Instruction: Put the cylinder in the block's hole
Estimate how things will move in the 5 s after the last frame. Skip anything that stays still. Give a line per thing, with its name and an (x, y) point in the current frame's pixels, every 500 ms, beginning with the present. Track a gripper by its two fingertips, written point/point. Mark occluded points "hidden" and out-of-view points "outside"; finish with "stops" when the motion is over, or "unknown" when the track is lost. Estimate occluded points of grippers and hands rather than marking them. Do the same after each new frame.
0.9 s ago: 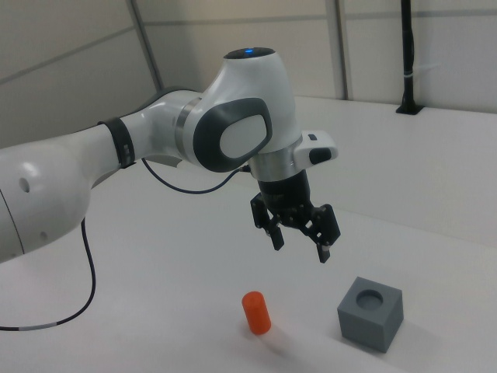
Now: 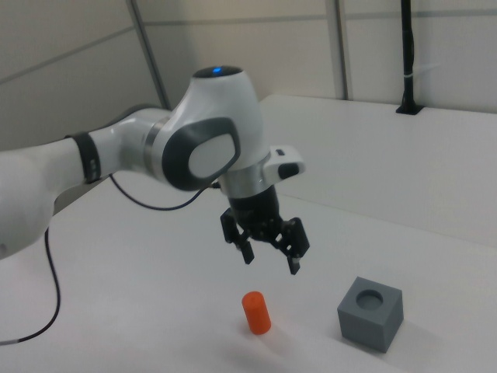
orange cylinder: (256, 313) (255, 313) (255, 313) (254, 312) (300, 297) (347, 282) (366, 281) (365, 289) stops
gripper: (302, 279)/(260, 267) (273, 303)/(233, 295) (282, 315)/(244, 308) (271, 317)/(248, 313) (311, 275)/(289, 272) (375, 279)/(352, 271) (390, 292)/(367, 284) (383, 303)/(360, 295) (384, 304)/(355, 292) (379, 291)/(336, 275) (331, 271)/(288, 254)

